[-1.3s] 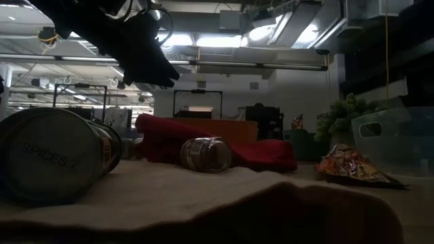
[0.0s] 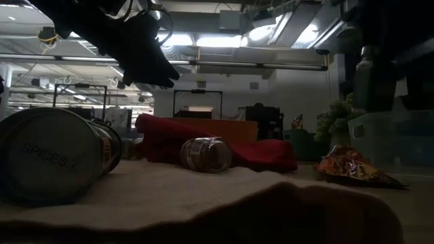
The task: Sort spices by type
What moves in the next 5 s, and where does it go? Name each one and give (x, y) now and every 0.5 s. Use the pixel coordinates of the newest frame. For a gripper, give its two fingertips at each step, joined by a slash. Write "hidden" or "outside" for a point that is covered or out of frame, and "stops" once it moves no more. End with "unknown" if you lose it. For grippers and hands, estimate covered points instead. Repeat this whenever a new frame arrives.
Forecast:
spice jar with dark lid: (383, 98) (386, 110) (389, 122) (393, 134) stops
robot's right gripper: (384, 66)/(369, 67) (402, 116)/(382, 113) (400, 118)/(375, 113) (385, 104)/(362, 100) outside outside outside outside outside outside outside

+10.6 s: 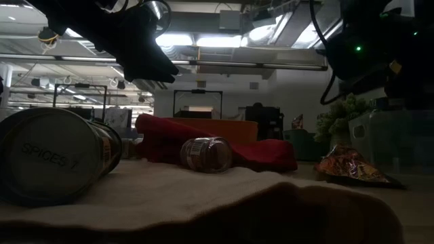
red and orange foil spice packet: (354, 167) (354, 167) (354, 167) (354, 167) (354, 167) (354, 167) (354, 167) (354, 167) (351, 159) (330, 115) (309, 71)
robot's right gripper: outside outside outside (428, 33)/(421, 57) (318, 23)/(306, 43) (340, 79)/(305, 84) (370, 144)/(316, 137) (374, 185)/(318, 173) (372, 195)/(329, 188) (322, 166)/(319, 165) (315, 97)/(313, 98)

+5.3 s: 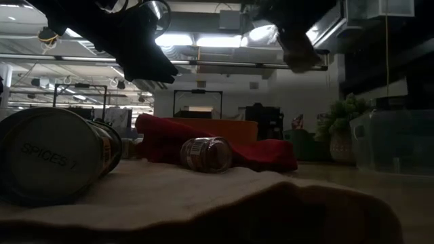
red and orange foil spice packet: (297, 45) (293, 26) (296, 35) (300, 59) (295, 67) (294, 59) (294, 56) (294, 59) (294, 61) (292, 66) (288, 75)
robot's left gripper: (174, 82)/(177, 75) (173, 82)/(177, 76) (173, 82)/(177, 76) (191, 50)/(195, 39) (231, 29)/(238, 20) (273, 39)/(280, 32) (283, 37)/(289, 31) (284, 36)/(290, 32) (285, 45)/(289, 42) stops
robot's right gripper: (290, 48)/(289, 48) (285, 22)/(285, 22) (291, 28)/(291, 29) (294, 57)/(294, 57) (289, 61)/(289, 61) (289, 50)/(288, 50) (290, 45)/(290, 45) (288, 50)/(288, 50) (287, 52)/(287, 53) stops

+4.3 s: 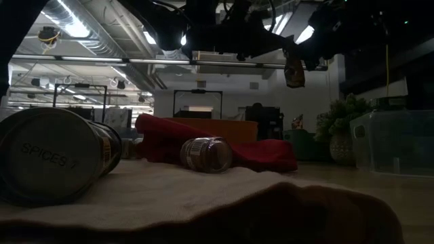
red and orange foil spice packet: (294, 63) (290, 71) (286, 79) (282, 86) (282, 85) (283, 83) (279, 81) (276, 81) (282, 83) (296, 90) (308, 92)
robot's left gripper: (285, 45)/(288, 43) (287, 44)/(287, 44) (285, 48)/(285, 48) (273, 67)/(273, 67) (273, 65)/(273, 65) (274, 63)/(274, 63) (276, 59)/(276, 59) (277, 59)/(277, 59) (272, 62)/(278, 58) (272, 66)/(278, 62) (272, 66)/(278, 62)
robot's right gripper: (288, 52)/(287, 53) (288, 52)/(287, 53) (287, 53)/(285, 60) (289, 57)/(287, 66) (285, 66)/(286, 72) (278, 57)/(282, 62) (272, 74)/(277, 78) (274, 75)/(274, 75) (282, 79)/(283, 79) (294, 83)/(295, 84) (306, 88)/(307, 89)

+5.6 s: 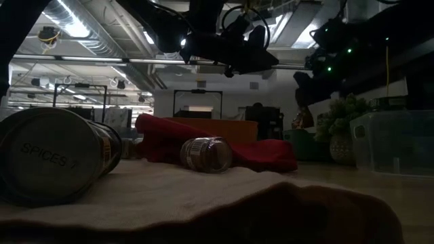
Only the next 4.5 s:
red and orange foil spice packet: (303, 110) (304, 113) (305, 117) (306, 121) (306, 127) (307, 132) stops
robot's left gripper: (272, 66)/(278, 62) (271, 68)/(278, 64) (271, 68)/(278, 64) (271, 68)/(278, 64) (271, 68)/(278, 64) (272, 67)/(278, 63) (269, 65)/(274, 60) (233, 74)/(233, 68) (177, 94)/(174, 85) (119, 92)/(125, 78)
robot's right gripper: (301, 105)/(302, 105) (301, 112)/(302, 112) (301, 112)/(302, 112) (304, 115)/(305, 115) (302, 115)/(305, 116) (301, 115)/(307, 116) (298, 105)/(303, 106) (291, 99)/(296, 102) (287, 92)/(290, 97) (286, 90)/(289, 96)

